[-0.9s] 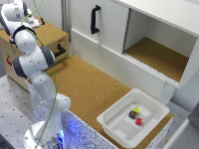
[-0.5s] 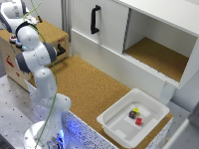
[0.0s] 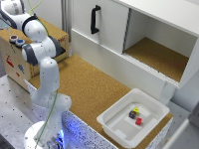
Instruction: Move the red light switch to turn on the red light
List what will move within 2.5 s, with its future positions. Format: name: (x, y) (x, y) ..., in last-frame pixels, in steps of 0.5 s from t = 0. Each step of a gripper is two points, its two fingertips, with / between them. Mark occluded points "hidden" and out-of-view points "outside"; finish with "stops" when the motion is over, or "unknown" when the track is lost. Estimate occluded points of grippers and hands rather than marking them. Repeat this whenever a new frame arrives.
robot gripper: (10, 33)/(24, 33) (6, 34)/(20, 34) (9, 33)/(17, 33) (11, 34)/(15, 34) (12, 35)/(14, 35) (12, 36)/(14, 36)

